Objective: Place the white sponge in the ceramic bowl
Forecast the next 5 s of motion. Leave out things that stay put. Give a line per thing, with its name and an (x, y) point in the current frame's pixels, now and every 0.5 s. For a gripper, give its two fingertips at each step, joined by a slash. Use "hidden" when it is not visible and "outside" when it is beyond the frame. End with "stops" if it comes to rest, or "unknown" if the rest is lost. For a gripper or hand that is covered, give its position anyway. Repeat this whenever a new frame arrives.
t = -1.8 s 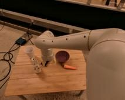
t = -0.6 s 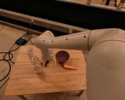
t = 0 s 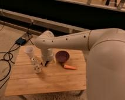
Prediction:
robot's right gripper: (44, 66)/(56, 65) (44, 66)/(56, 65) (44, 66)/(56, 65) (48, 64)/(59, 61) (52, 59)/(61, 53) (53, 57)/(59, 50) (53, 55)/(58, 48) (53, 53)/(57, 47) (51, 53)/(55, 46) (50, 52)/(53, 45) (49, 52)/(52, 46)

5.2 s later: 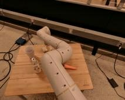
robot's right gripper: (49, 52)/(52, 46) (49, 52)/(52, 46) (49, 52)/(50, 45) (47, 52)/(45, 45) (49, 53)/(47, 47) (49, 53)/(47, 46) (49, 52)/(47, 46) (49, 52)/(47, 46) (50, 53)/(48, 47) (49, 50)/(48, 49) (49, 50)/(49, 49)

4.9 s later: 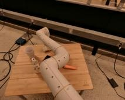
white sponge: (47, 49) (47, 49) (46, 48) (46, 46) (45, 44) (45, 44) (45, 42) (46, 42) (48, 43) (51, 45) (54, 47)
robot's right gripper: (49, 50)/(49, 49) (49, 50)/(49, 49) (49, 49)/(49, 48) (49, 48)/(49, 47) (48, 46)/(47, 46) (48, 46)/(48, 46) (47, 45)/(47, 45) (47, 43)/(47, 42) (51, 46)/(51, 45) (55, 48)/(55, 48) (57, 50)/(57, 49)

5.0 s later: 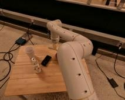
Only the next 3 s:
white sponge: (54, 47) (56, 50) (58, 52) (60, 54) (61, 55) (62, 55) (62, 56)
robot's right gripper: (57, 50)/(57, 49) (59, 53)/(59, 52) (61, 55)/(61, 55) (62, 57)/(62, 56) (62, 58)/(64, 56) (61, 60)/(65, 53) (61, 60)/(65, 53)

